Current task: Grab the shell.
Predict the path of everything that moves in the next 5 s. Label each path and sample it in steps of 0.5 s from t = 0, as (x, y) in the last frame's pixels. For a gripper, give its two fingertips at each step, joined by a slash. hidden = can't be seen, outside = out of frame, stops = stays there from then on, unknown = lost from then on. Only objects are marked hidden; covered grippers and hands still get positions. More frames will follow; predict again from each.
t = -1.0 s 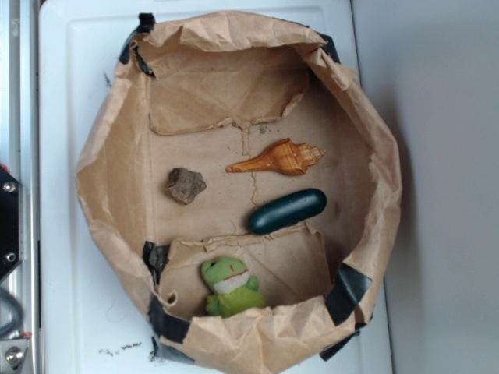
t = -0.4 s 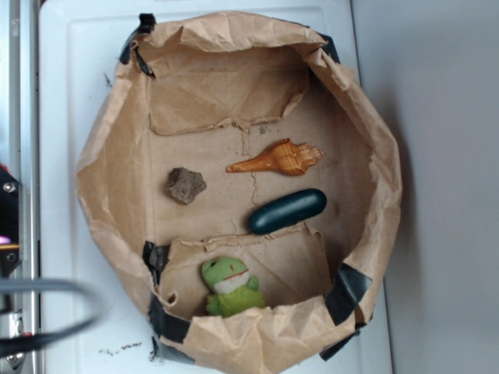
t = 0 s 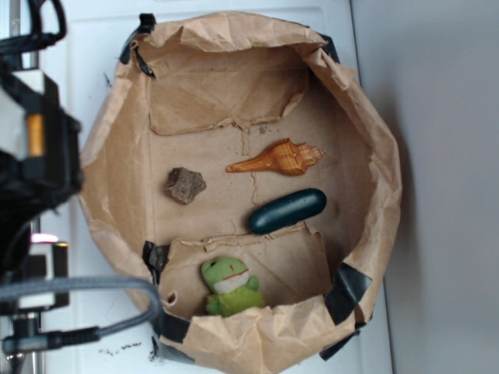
orange spiral seashell: (279, 158) (279, 158) hidden hidden (279, 158) (283, 156) (292, 146) (294, 145) (295, 146) (269, 158) (244, 170)
dark green toy cucumber: (287, 211) (287, 211) (287, 211) (287, 211) (287, 211) (297, 205) (304, 201) (309, 208) (295, 184) hidden hidden
robot gripper: (48, 261)/(37, 95) (74, 257)/(63, 97) (228, 237)/(225, 105) (242, 231)/(242, 104) (239, 223)/(236, 109) (256, 202)/(254, 115) (276, 178)/(274, 113) (284, 185)/(282, 113) (279, 198)/(281, 122) (290, 200)/(293, 137) (300, 203)/(306, 152)

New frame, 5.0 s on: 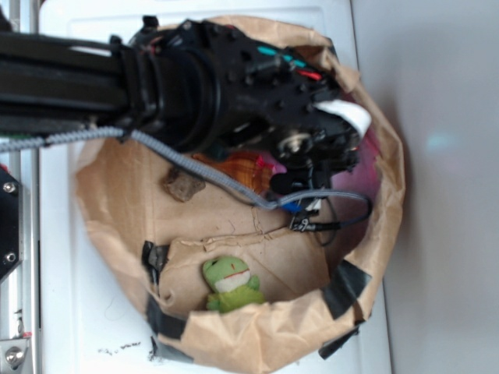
orange spiral seashell: (244, 170) (246, 164) (246, 164) (246, 164) (249, 163) (253, 162) (253, 162) (253, 162) (253, 162) (253, 166) (254, 175)
dark green toy cucumber: hidden (207, 146) (202, 145) (199, 143) (199, 144) (199, 145) (199, 145) (199, 145) (199, 145) (198, 145) (195, 146)
robot gripper: (300, 203)/(306, 152) (293, 202)/(301, 147) (256, 192)/(267, 122) (240, 177)/(253, 104) (232, 192)/(247, 115) (223, 214)/(239, 133) (247, 209)/(259, 124) (285, 195)/(288, 116) (261, 202)/(267, 130) (237, 210)/(251, 146) (244, 209)/(253, 147)

